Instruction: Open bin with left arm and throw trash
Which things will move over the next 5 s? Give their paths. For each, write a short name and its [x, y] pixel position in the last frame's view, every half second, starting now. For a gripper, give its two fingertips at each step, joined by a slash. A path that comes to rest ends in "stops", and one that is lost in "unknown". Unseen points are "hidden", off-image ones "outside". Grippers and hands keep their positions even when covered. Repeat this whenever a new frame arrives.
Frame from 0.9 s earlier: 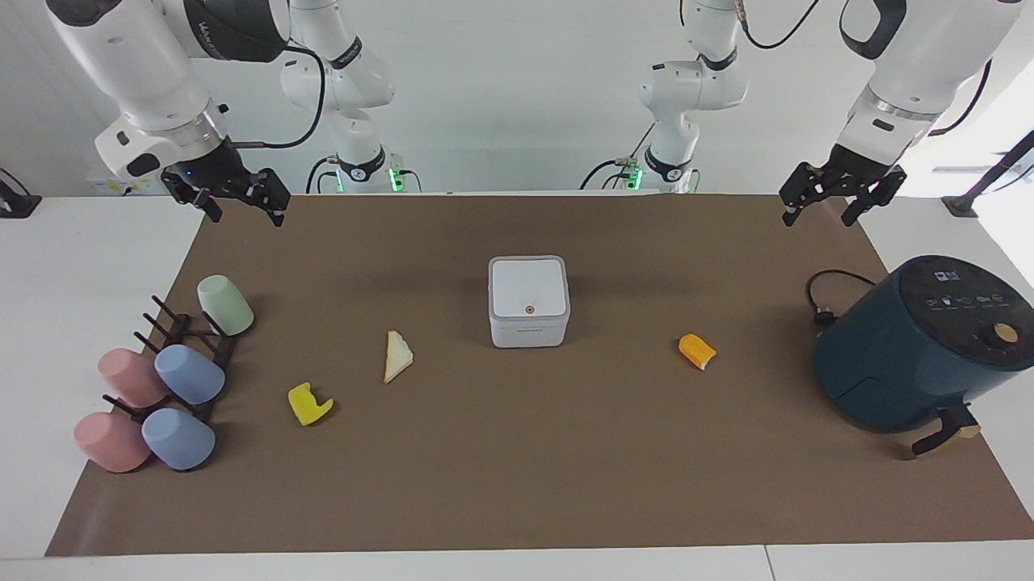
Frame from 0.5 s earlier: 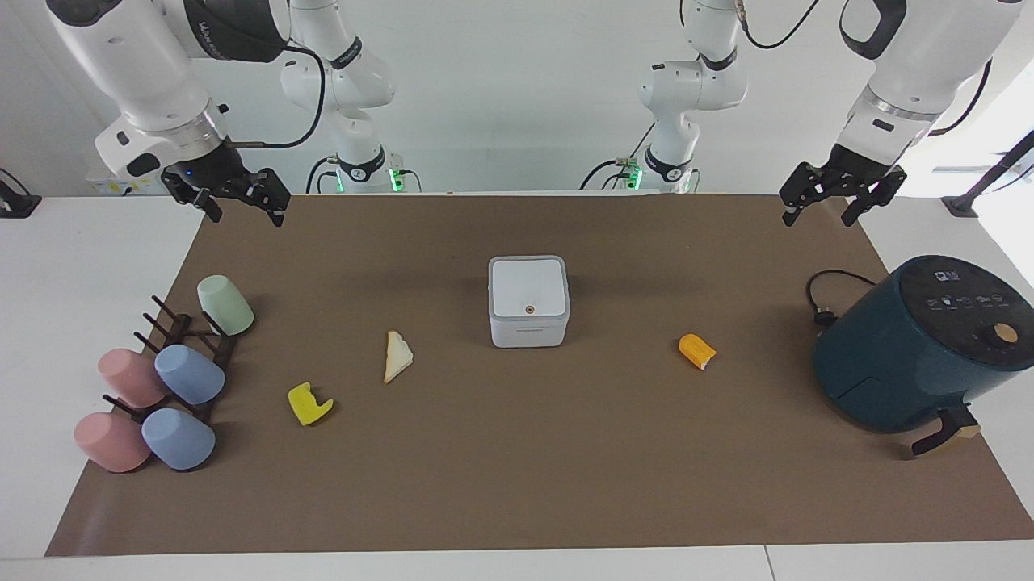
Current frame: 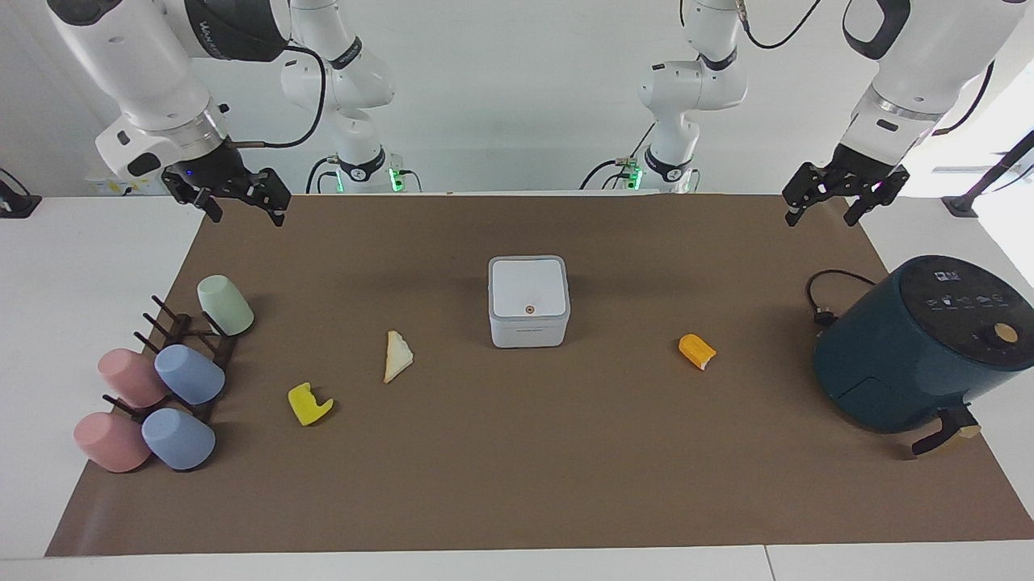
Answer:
triangular bread piece: [397, 355] [397, 355] [397, 355] [397, 355] [397, 355] [398, 355] [399, 358] [418, 340] [512, 287] [533, 289] [539, 296]
robot's left gripper: [794, 223]/[848, 222] [758, 228]/[801, 231] [646, 261]/[646, 261] [553, 295]/[553, 295] [534, 318]/[534, 318] [537, 305]/[538, 305] [584, 269]/[585, 269] [653, 262]/[681, 262] [737, 277]/[784, 270] [727, 332]/[771, 324] [698, 354]/[732, 335]
robot's right gripper: [220, 218]/[277, 222] [263, 245]/[321, 244] [335, 316]/[386, 315] [361, 333]/[406, 332] [377, 352]/[413, 350] [384, 350]/[411, 347] [395, 350]/[405, 349] [414, 323]/[420, 323] [522, 272]/[528, 273] [537, 277]/[543, 278] [529, 275]/[557, 281]

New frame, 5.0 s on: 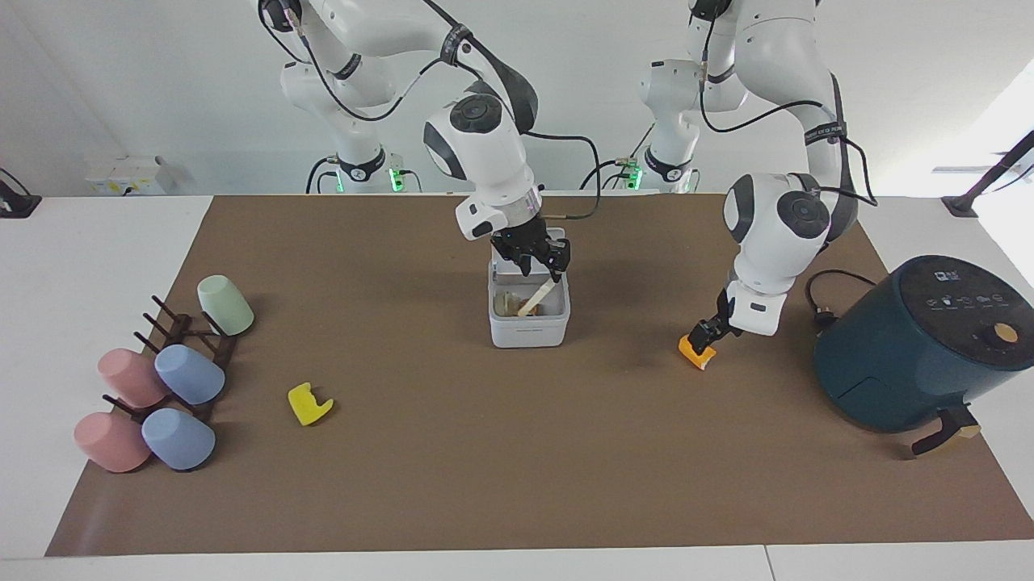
orange peel piece: [696, 350] [698, 353] [657, 324] [588, 300] [547, 296] [541, 307] stops
yellow peel piece: [309, 403] [309, 403] [309, 403] [309, 403] [309, 403] [310, 404] [318, 402] [401, 350] [503, 290] [522, 292] [515, 307]
robot's left gripper: [700, 353]/[735, 336] [683, 359]/[701, 347] [644, 327]/[660, 321] [555, 291]/[574, 290] [524, 286]/[558, 287] [550, 290]/[596, 288] [677, 280]/[728, 281] [776, 248]/[828, 247] [791, 228]/[845, 226] stops
robot's right gripper: [530, 276]/[556, 281] [520, 278]/[552, 283] [371, 341]/[412, 332] [300, 381]/[342, 366] [287, 415]/[326, 398] [291, 413]/[326, 397] [307, 404]/[314, 401] [398, 341]/[400, 341] [526, 270]/[527, 270] [516, 276]/[538, 277] [450, 272]/[499, 274]

